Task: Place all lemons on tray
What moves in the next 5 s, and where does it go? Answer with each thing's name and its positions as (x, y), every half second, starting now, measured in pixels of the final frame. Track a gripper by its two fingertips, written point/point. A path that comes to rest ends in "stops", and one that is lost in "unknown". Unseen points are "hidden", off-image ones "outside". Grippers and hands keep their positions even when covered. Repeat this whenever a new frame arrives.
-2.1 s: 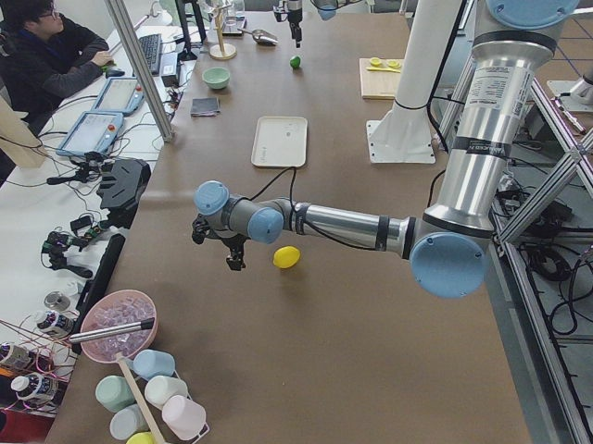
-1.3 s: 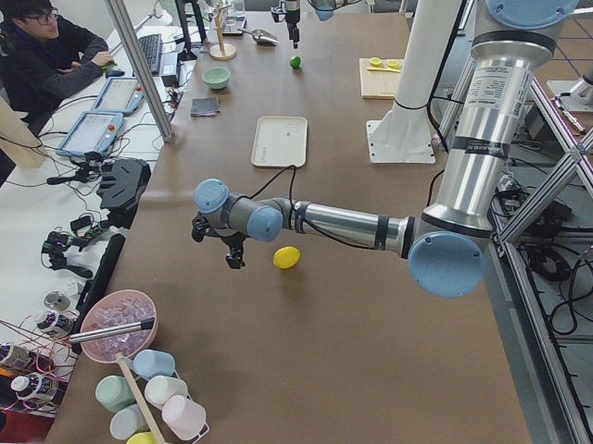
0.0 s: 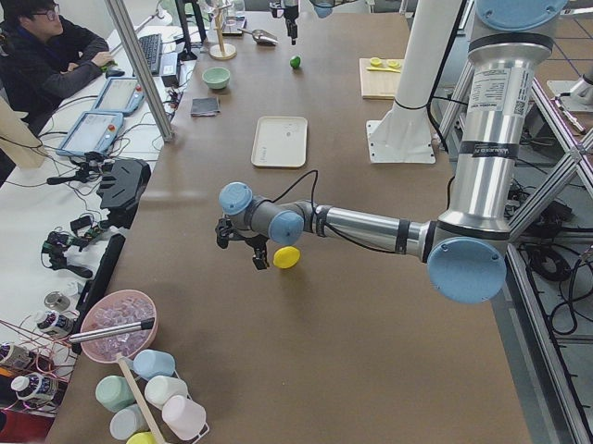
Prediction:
yellow lemon: (286, 257) (286, 257) (286, 257) (286, 257) (286, 255) (278, 228) (281, 193) (294, 159) (296, 150) stops
robot's left gripper: (267, 266)/(267, 240) (277, 266)/(275, 241) (285, 269)/(283, 245) (291, 271)/(288, 248) (294, 272)/(292, 249) (290, 251)/(288, 235) (289, 198)/(285, 184) (299, 161)/(295, 149) (301, 156)/(298, 143) (287, 159)/(282, 141) (233, 183)/(226, 163)

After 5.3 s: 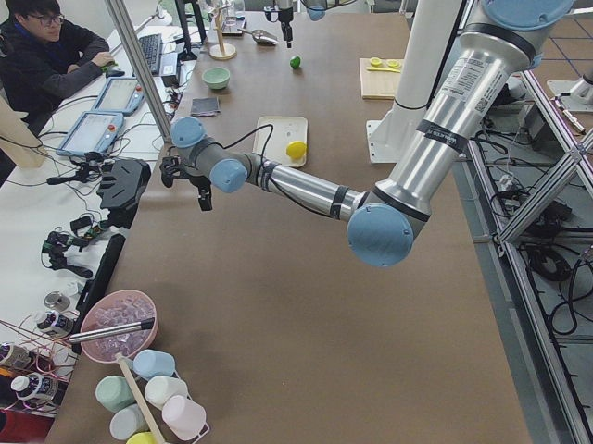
robot's left gripper: (208, 210)/(209, 186) (195, 257)/(207, 230) (202, 271)/(215, 244) (206, 273)/(218, 245) (213, 275)/(224, 246) (217, 273)/(227, 244) stops
robot's right gripper: (286, 46)/(282, 39) (287, 44)/(283, 38) (285, 45)/(283, 40) (291, 66)/(287, 59) (295, 60)/(284, 54) (295, 49)/(280, 44) (301, 51)/(286, 47) (302, 56)/(287, 52) (300, 58)/(285, 54) stops

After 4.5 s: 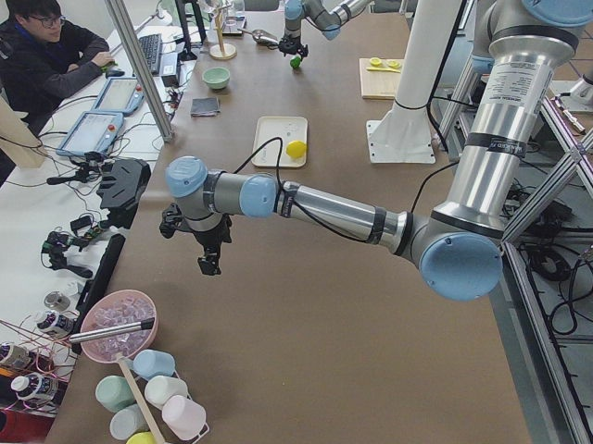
green lemon: (295, 62) (295, 62) (294, 61) (294, 60) (294, 63) (296, 73) (297, 83) (297, 88) (297, 93) stops
robot's right gripper: (298, 59)/(283, 55) (297, 59)/(282, 55) (297, 60)/(282, 56) (296, 60)/(287, 57) (292, 57)/(284, 54) (296, 71)/(290, 65) (299, 88)/(296, 81) (297, 97)/(295, 91) (297, 99)/(296, 93) (303, 91)/(301, 84) (308, 89)/(307, 82)

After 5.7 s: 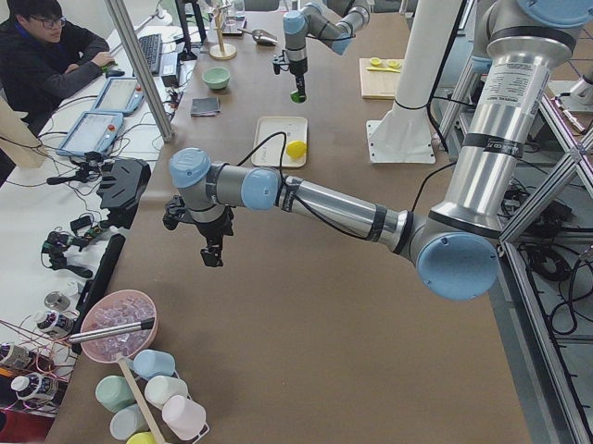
green lemon: (298, 96) (291, 103) (283, 109) (281, 116) (280, 122) (278, 128) stops
robot's right gripper: (296, 101)/(295, 94) (287, 108)/(286, 101) (282, 114)/(282, 107) (281, 122)/(282, 115) (281, 124)/(281, 112) (278, 120)/(278, 108) (270, 88)/(271, 78) (271, 50)/(271, 41) (285, 20)/(283, 12) (302, 1)/outside outside

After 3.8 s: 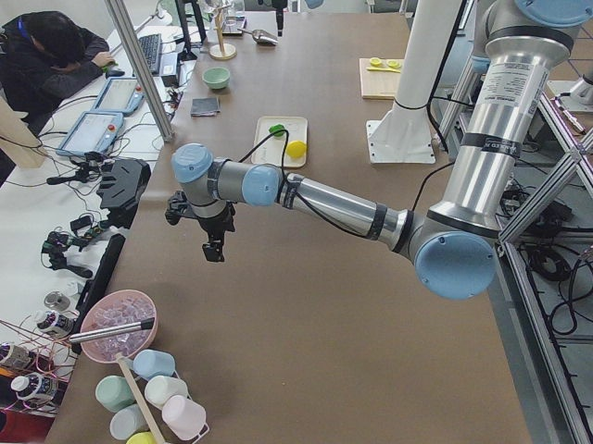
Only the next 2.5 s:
robot's right gripper: (277, 34)/(276, 25) (294, 7)/outside outside stops

